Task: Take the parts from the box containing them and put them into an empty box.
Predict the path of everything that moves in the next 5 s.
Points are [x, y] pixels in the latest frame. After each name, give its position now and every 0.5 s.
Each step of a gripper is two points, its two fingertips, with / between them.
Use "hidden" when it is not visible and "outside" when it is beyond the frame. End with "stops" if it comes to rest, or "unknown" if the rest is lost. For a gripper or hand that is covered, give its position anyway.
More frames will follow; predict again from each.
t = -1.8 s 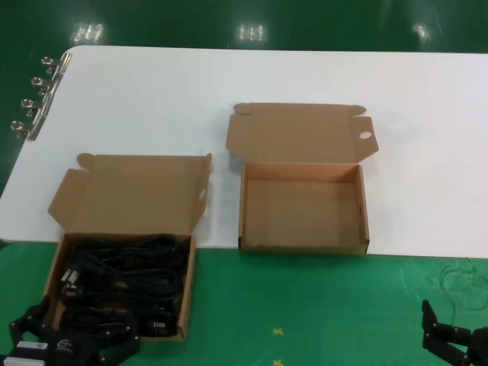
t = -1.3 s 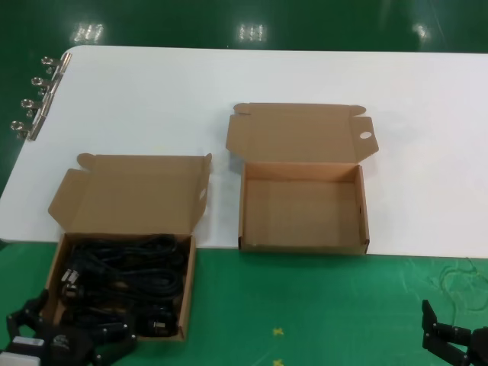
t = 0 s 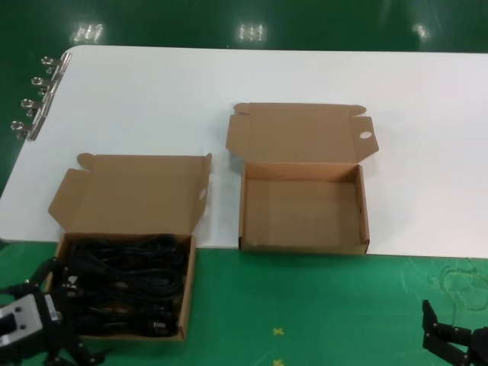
bundled black power cord: [124, 275] [124, 275] [124, 275] [124, 275] [124, 275] [124, 275] [129, 268] [171, 238] [212, 208] [255, 183] [308, 180]
robot's left gripper: [89, 272]/[113, 348] [82, 270]/[69, 352] [96, 246]/[77, 323] [121, 253]/[100, 323] [124, 259]/[107, 313] [123, 266]/[114, 296] [115, 269]/[112, 280] [130, 243]/[127, 253] [186, 200]/[184, 209] [249, 181]/[248, 191] [297, 175]/[296, 185]

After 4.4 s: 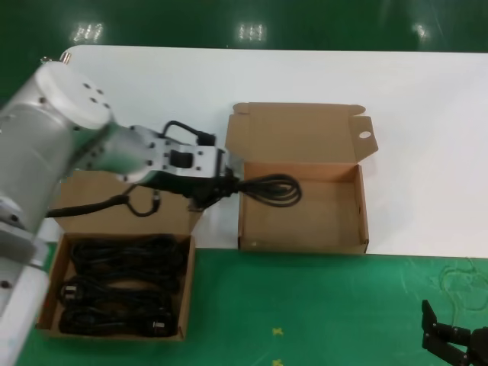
bundled black power cord: [245, 184] [297, 181] [321, 183] [314, 187] [299, 188] [293, 199] [292, 206] stops
robot's left gripper: [236, 184]/[235, 193] [288, 175]/[286, 185] [322, 180]/[320, 190] [303, 183]/[301, 192] [287, 183]/[286, 192] [288, 174]/[286, 186] [299, 155]/[296, 178] [303, 139]/[300, 190] [318, 178]/[331, 242] [304, 212]/[342, 275] [254, 239]/[310, 286]

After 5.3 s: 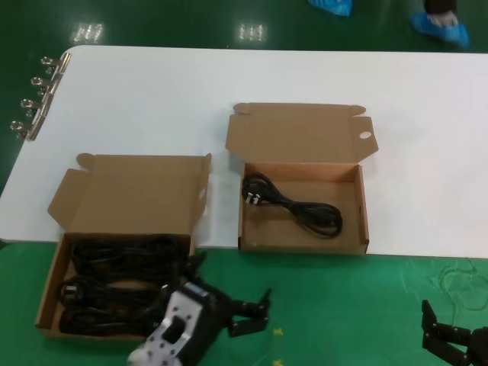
robot's left gripper: [209, 256]/[271, 292] [109, 289]/[184, 305] [73, 300]/[152, 310] [66, 302]/[146, 311] [59, 304]/[140, 312] [52, 306]/[134, 313] [44, 308]/[127, 313] stops

